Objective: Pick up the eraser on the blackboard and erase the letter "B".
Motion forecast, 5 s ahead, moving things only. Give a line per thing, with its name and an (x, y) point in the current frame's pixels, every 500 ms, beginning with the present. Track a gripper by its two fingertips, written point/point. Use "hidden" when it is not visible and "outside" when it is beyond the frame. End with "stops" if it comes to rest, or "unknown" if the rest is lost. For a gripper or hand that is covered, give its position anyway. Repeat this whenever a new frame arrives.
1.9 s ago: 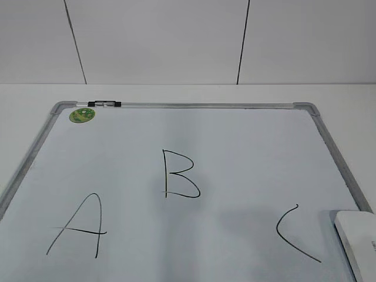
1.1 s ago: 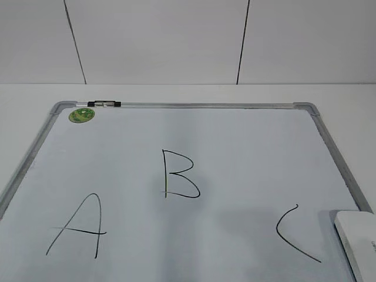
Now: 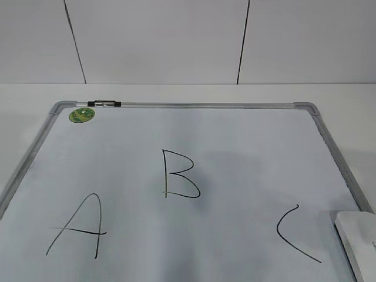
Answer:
left gripper: outside outside (12, 156)/(0, 154) (16, 163)/(4, 162) (19, 171)/(9, 170) (20, 175)/(12, 175) stops
right gripper: outside outside outside outside outside outside outside outside (357, 252)/(375, 250) (353, 251)/(375, 248) (348, 249)/(375, 246)

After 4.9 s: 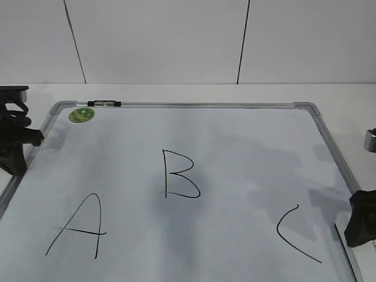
white board eraser: (364, 249) (364, 249) (365, 249) (367, 248) (369, 234) (354, 191) (278, 175) (224, 166) (225, 161) (228, 156) (231, 151)
right gripper: (349, 247)/(375, 244) (347, 257)/(375, 253) (347, 261)/(375, 257) (349, 260)/(375, 255) (354, 243)/(375, 237) (336, 195)/(365, 187) (253, 175)/(298, 164) (203, 168)/(241, 157) (204, 164)/(240, 153) (208, 158)/(244, 149) (211, 151)/(247, 145)

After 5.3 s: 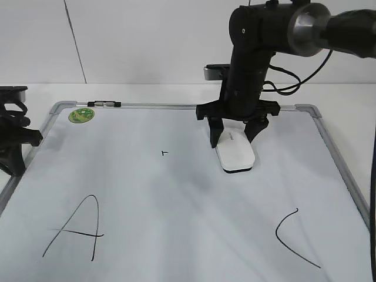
white board eraser: (233, 148) (223, 149) (203, 150) (184, 152) (187, 148) (163, 161) (165, 150) (251, 137) (316, 143) (344, 154) (338, 159)
left gripper: (18, 176)/(12, 176) (18, 178)/(12, 177) (19, 180)/(13, 179) (19, 181)/(13, 181) stops
right gripper: (213, 147)/(250, 143) (202, 149)/(238, 143) (183, 151)/(219, 142) (164, 153)/(199, 142) (167, 149)/(202, 139) (142, 165)/(179, 152) (142, 153)/(181, 139) (227, 135)/(270, 126) (292, 140)/(338, 135) (321, 150)/(367, 149) (317, 158)/(360, 157)

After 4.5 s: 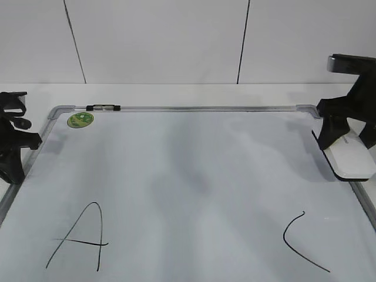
white board eraser: (344, 153) (338, 159) (336, 164) (335, 167) stops
left gripper: (18, 184)/(12, 183) (18, 184)/(12, 183) (18, 184)/(12, 183) (18, 184)/(12, 183) (18, 184)/(12, 184) (21, 181)/(3, 181) (1, 149)/(0, 149) outside outside outside outside
right gripper: (321, 150)/(368, 149) (317, 158)/(360, 156) (315, 164)/(358, 162) (317, 161)/(357, 161) (319, 127)/(357, 130) (334, 83)/(372, 87) (370, 40)/(375, 45) outside outside outside outside

